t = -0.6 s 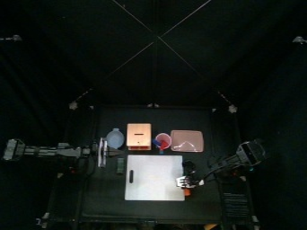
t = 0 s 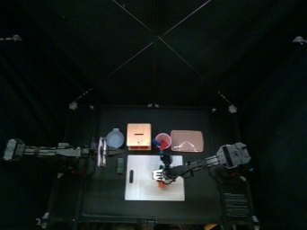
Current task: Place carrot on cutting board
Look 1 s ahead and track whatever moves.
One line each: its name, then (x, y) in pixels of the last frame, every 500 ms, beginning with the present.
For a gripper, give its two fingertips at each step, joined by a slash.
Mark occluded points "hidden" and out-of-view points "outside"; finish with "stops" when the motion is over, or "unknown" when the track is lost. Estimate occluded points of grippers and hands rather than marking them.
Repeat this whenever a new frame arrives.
robot's right gripper: (158, 178)/(167, 178) (150, 180)/(158, 180) (150, 179)/(159, 179)

